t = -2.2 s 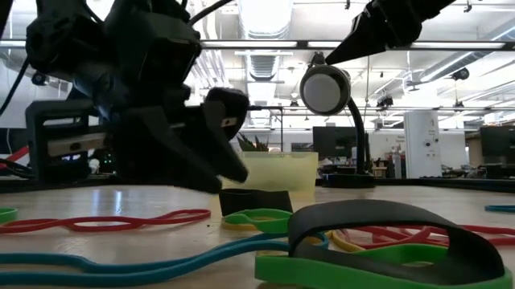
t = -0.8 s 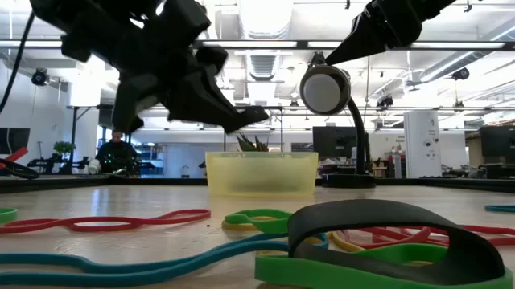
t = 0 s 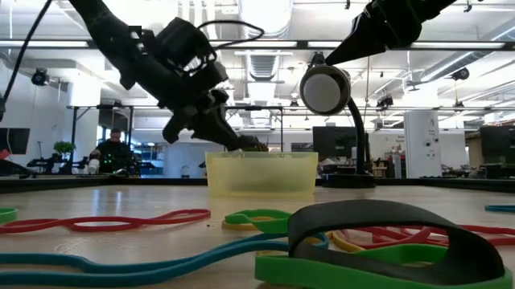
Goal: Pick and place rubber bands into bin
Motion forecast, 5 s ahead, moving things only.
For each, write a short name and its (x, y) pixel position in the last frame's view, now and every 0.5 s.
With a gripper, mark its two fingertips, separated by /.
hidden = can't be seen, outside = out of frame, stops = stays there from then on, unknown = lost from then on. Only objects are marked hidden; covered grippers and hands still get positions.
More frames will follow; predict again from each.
wide black rubber band: (247, 143) (254, 144) (251, 187) stops
blue rubber band: (502, 209) (502, 209) (502, 209) (502, 209) (502, 209) (502, 209) (502, 209) (497, 197) (474, 158) (389, 66) (307, 82)
robot's left gripper: (238, 145)/(238, 145) (247, 144)/(247, 144) (243, 138)/(241, 142) (203, 89)/(199, 90) (171, 71)/(166, 71) (169, 67)/(164, 67) (171, 68)/(166, 69) (174, 72)/(169, 73) (179, 76)/(174, 76) (176, 83)/(171, 84) (176, 83)/(171, 84)
robot's right gripper: (326, 63)/(326, 63) (327, 64)/(326, 64) (329, 70)/(329, 70) (423, 144)/(420, 146) outside/(513, 163) outside outside outside (445, 117)/(445, 117) (380, 45)/(380, 45) (306, 64)/(306, 64)

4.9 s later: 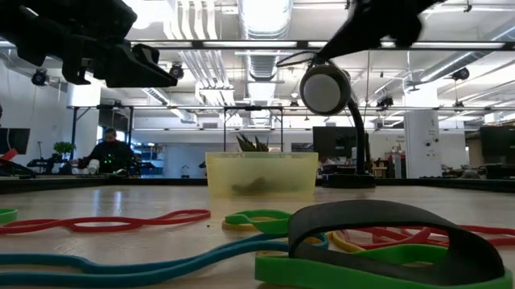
blue rubber band: (317, 75) (278, 115) (265, 161) (266, 185) stops
green rubber band: (6, 215) (6, 215) (6, 215) (6, 215) (6, 215) (6, 215) (6, 215) (6, 215) (6, 216) (5, 214) (94, 181)
robot's left gripper: (176, 84)/(171, 84) (176, 82)/(171, 82) (177, 81)/(172, 81) (176, 81)/(171, 81) (142, 99)/(130, 97) (77, 142)/(56, 140) (34, 193)/(5, 195) (28, 220)/outside (2, 227)/outside (10, 221)/(9, 221) (130, 157)/(130, 157)
robot's right gripper: (319, 58)/(319, 58) (271, 101)/(271, 101) (271, 136)/(271, 136) (267, 135)/(269, 133) (273, 105)/(274, 103) (284, 70)/(283, 70) (286, 72)/(285, 72) (287, 73)/(286, 73) (289, 76)/(288, 76) stops

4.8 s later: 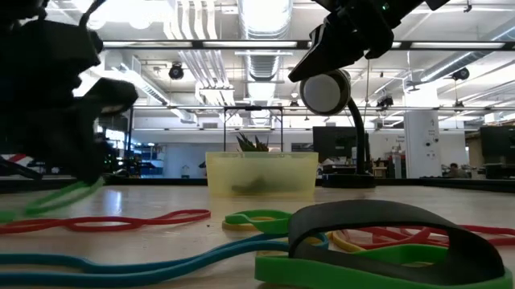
green rubber band: (64, 197) (137, 157) (203, 125) (235, 128) (245, 150) (251, 160) (254, 175) (256, 183) stops
robot's left gripper: (100, 180)/(100, 180) (164, 124)/(164, 124) (213, 107)/(212, 107) (240, 111)/(240, 111) (246, 140)/(246, 140) (247, 142)/(247, 142) (247, 141)/(247, 142) (245, 129)/(246, 133) (210, 135)/(209, 138) (176, 130)/(172, 134) (175, 124)/(171, 127)
robot's right gripper: (291, 79)/(290, 79) (292, 78)/(291, 78) (295, 78)/(294, 78) (296, 79)/(295, 79) (297, 81)/(296, 81) (297, 81)/(296, 81) (297, 81)/(296, 81) (298, 81)/(296, 81) (307, 93)/(306, 94) (417, 158)/(414, 159) outside

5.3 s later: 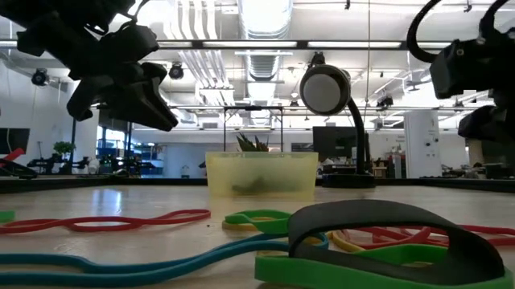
blue rubber band: hidden hidden hidden hidden (468, 189) (380, 149) (302, 117) (264, 117) (260, 131) (266, 149) (264, 183)
robot's right gripper: outside outside outside outside (410, 147)/(410, 147) (346, 88)/(346, 88) (291, 65)/(291, 65) (258, 73)/(258, 73) (262, 106)/(262, 106) (265, 123)/(265, 123) (264, 126)/(267, 124)

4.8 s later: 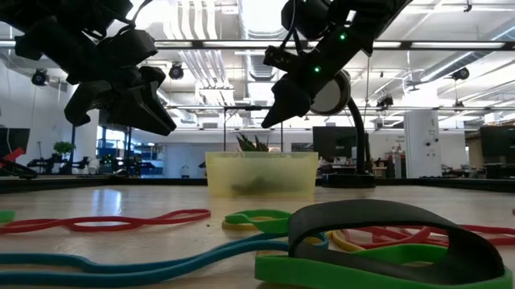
green rubber band: (6, 217) (6, 217) (6, 217) (6, 217) (10, 217) (10, 218) (100, 189) (171, 141) (218, 118) (237, 137) (243, 155)
robot's left gripper: (173, 129)/(169, 132) (151, 129)/(141, 130) (88, 183)/(69, 183) (26, 198)/outside (24, 235)/outside outside (118, 175)/(118, 175) (184, 98)/(184, 98) (222, 99)/(222, 99) (233, 132)/(233, 132) (245, 140)/(245, 142)
robot's right gripper: (263, 125)/(265, 123) (259, 123)/(260, 121) (266, 103)/(266, 102) (267, 88)/(266, 88) (268, 89)/(267, 89) (270, 92)/(270, 92) (271, 92)/(270, 92) (272, 93)/(272, 93) (274, 83)/(273, 83) stops

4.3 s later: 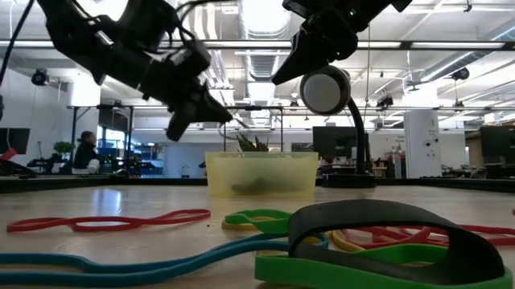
green rubber band: (234, 129) (240, 148) (246, 167) (251, 181) stops
red rubber band: (513, 212) (513, 212) (513, 212) (513, 212) (513, 212) (513, 212) (513, 212) (512, 212) (477, 192) (418, 158) (359, 124)
robot's left gripper: (230, 119)/(230, 119) (243, 139)/(243, 140) (243, 135)/(243, 139) (223, 137)/(222, 142) (206, 117)/(204, 121) stops
robot's right gripper: (274, 82)/(274, 82) (277, 84)/(276, 84) (293, 100)/(292, 100) (388, 142)/(386, 142) outside/(513, 160) outside outside outside (425, 167)/(425, 167) (360, 87)/(360, 87) (335, 62)/(335, 62)

